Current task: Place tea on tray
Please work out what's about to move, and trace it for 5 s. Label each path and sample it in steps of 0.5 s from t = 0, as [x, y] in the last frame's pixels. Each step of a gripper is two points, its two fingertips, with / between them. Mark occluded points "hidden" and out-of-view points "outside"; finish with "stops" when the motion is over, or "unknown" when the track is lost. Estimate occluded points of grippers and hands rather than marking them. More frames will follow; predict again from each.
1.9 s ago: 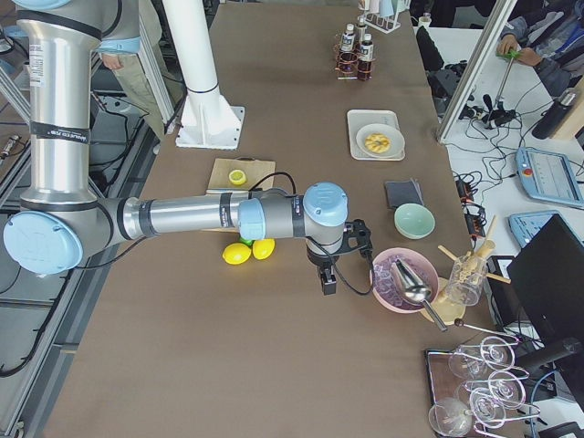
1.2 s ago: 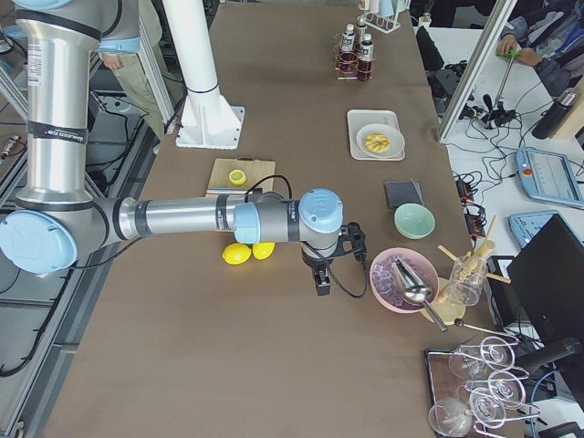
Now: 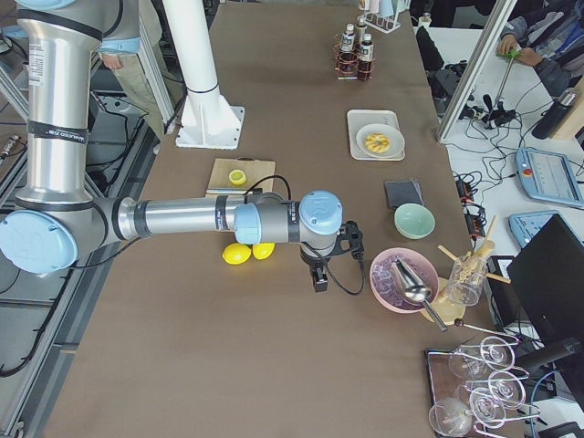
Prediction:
dark tea bottle with white label: [347, 49] [347, 49] [347, 49] [347, 49] [347, 49] [347, 49] [347, 49] [347, 49] [347, 49] [343, 40] [339, 28]
robot's left gripper: outside/[298, 2] outside/[299, 2] outside/[300, 1] outside/[311, 1] [321, 12]/[321, 18] [328, 28]/[328, 36] [334, 33]/[334, 41] [336, 36]/[336, 43] [336, 38]/[336, 42] [335, 34]/[335, 37] [336, 13]/[335, 16]

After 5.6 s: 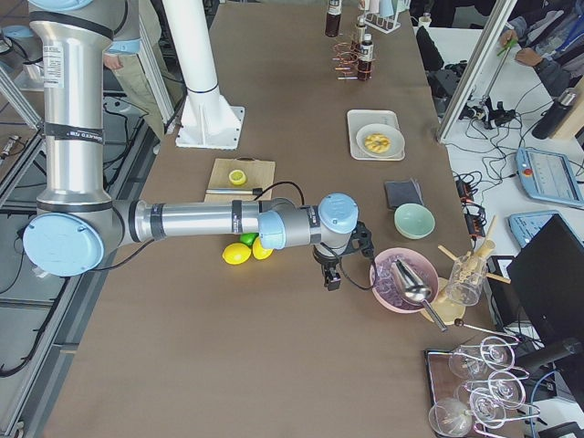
dark tea bottle with white label: [334, 15] [325, 48] [317, 78] [313, 91] [308, 104] [305, 114] stops
robot's left gripper: [325, 0]/[324, 3] [320, 26]/[319, 28] [310, 70]/[310, 73] [304, 94]/[303, 98] [301, 99]/[301, 103] [301, 90]/[300, 101] [313, 69]/[312, 78] [323, 43]/[322, 52] [326, 30]/[323, 38] [321, 25]/[319, 32] [320, 24]/[318, 31]
robot's right gripper: [318, 256]/[327, 284] [319, 254]/[329, 282] [319, 252]/[329, 280] [319, 250]/[330, 277] [320, 243]/[332, 270] [326, 213]/[336, 239] [327, 149]/[332, 173] [320, 96]/[319, 116] [312, 81]/[311, 98] [308, 86]/[309, 102] [307, 92]/[307, 103]

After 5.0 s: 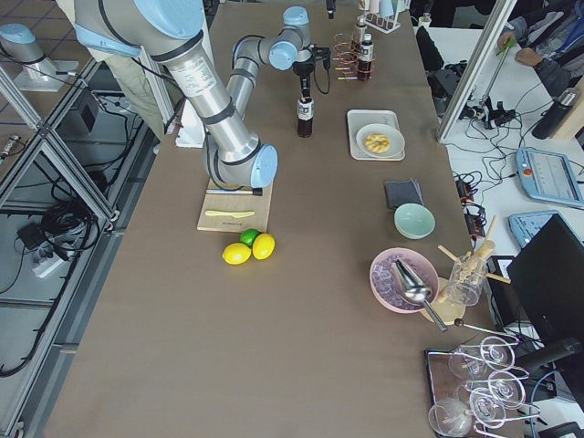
dark tea bottle with white label: [305, 114] [305, 111] [324, 103] [348, 97] [364, 98] [376, 99] stops
robot's left gripper: [320, 24]/[318, 31] [319, 24]/[318, 31] [316, 17]/[315, 22] [308, 13]/[307, 17] [304, 13]/[304, 17] [303, 12]/[303, 16] [302, 11]/[303, 15] [302, 11]/[302, 15] [303, 10]/[303, 15] [304, 3]/[303, 8] outside/[303, 4]
robot's right gripper: [307, 92]/[307, 103] [307, 93]/[308, 98] [322, 85]/[323, 90] [360, 75]/[361, 80] [378, 77]/[379, 82] [380, 79]/[381, 84] [379, 80]/[380, 85] [378, 80]/[379, 85] [378, 68]/[380, 80] [378, 67]/[381, 82] [366, 125]/[373, 144]

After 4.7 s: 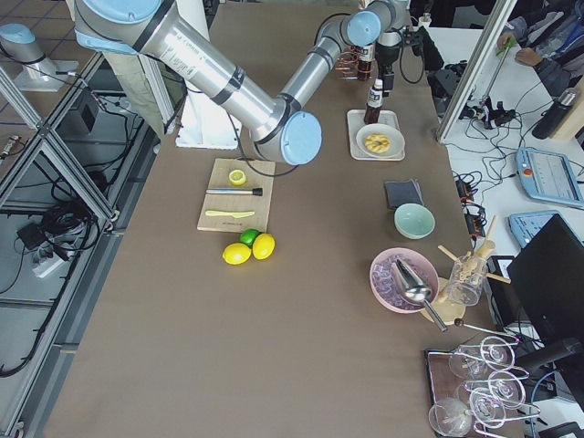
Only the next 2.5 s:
robot's right gripper: [379, 79]/[383, 95] [357, 149]/[365, 168] [340, 224]/[348, 247] [333, 261]/[339, 291] stops

